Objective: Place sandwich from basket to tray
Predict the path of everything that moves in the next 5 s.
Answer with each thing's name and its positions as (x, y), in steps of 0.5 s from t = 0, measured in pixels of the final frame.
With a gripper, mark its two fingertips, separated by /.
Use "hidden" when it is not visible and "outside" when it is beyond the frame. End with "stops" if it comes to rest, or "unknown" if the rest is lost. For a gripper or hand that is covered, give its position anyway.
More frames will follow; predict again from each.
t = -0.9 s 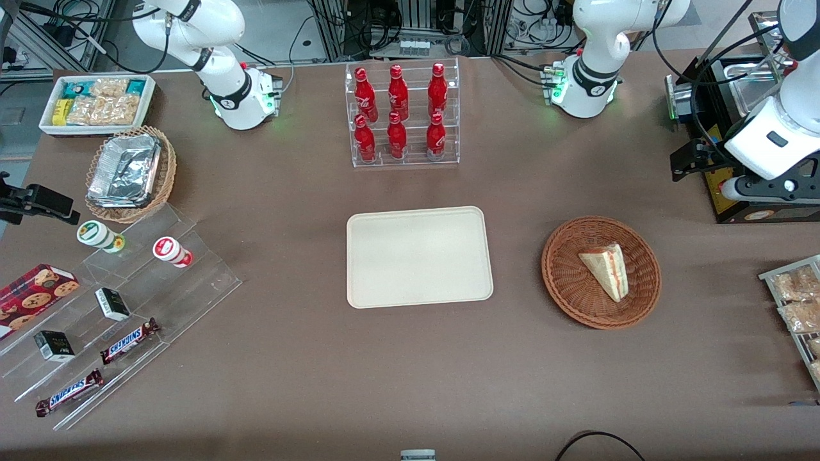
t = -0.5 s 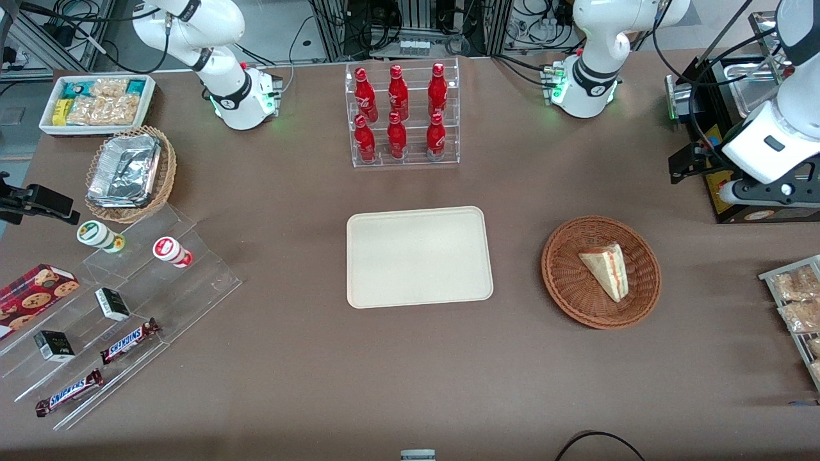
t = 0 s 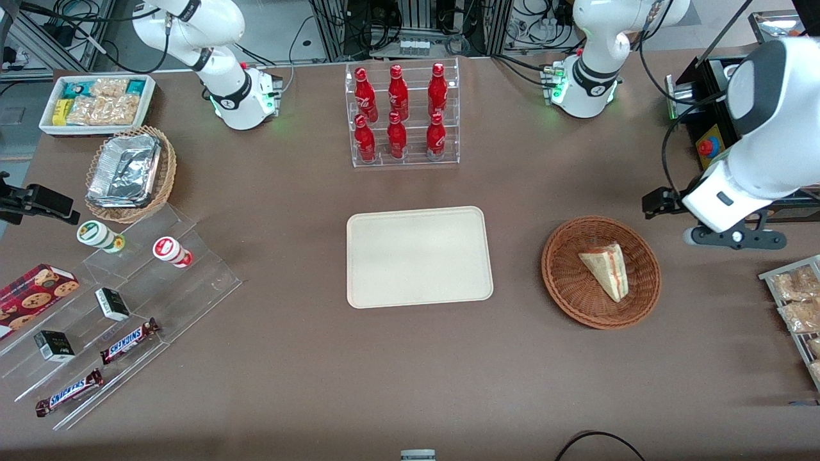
triangular sandwich: (607, 270) (607, 270) (607, 270) (607, 270) (607, 270) (607, 270) (607, 270) (607, 272) (603, 273) (577, 274) (516, 274)
gripper: (649, 215)/(699, 217) (626, 235)/(671, 238) (610, 246)/(650, 247) (609, 253)/(645, 242) (604, 259)/(634, 242) (598, 262)/(627, 245) (594, 265)/(622, 248) (599, 262)/(612, 254) (604, 259)/(611, 255) (576, 256)/(582, 255) (513, 256)/(519, 255)

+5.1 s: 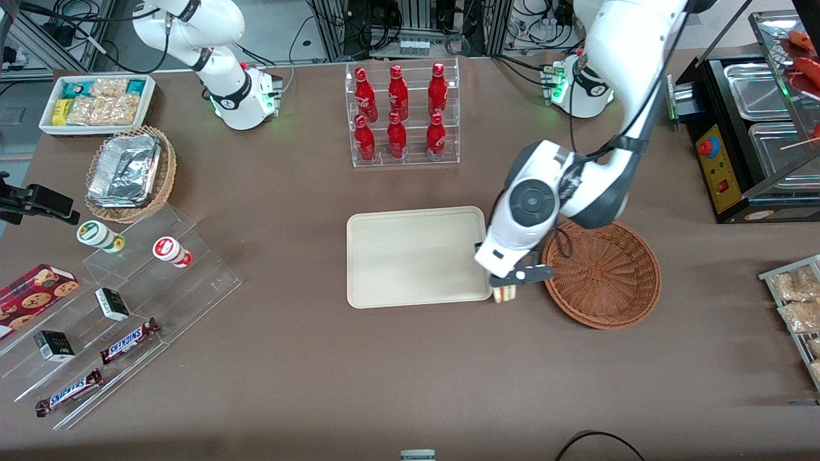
triangular sandwich: (502, 274) (448, 266) (426, 264) stops
gripper: (498, 255)/(504, 254) (443, 251)/(449, 250) (422, 248)/(427, 247) (416, 246)/(422, 244) (403, 251)/(426, 246) (400, 244)/(438, 235) (451, 256)/(492, 247) (522, 262)/(566, 258) (599, 207)/(648, 212) (648, 197)/(698, 202) (682, 168)/(734, 172)

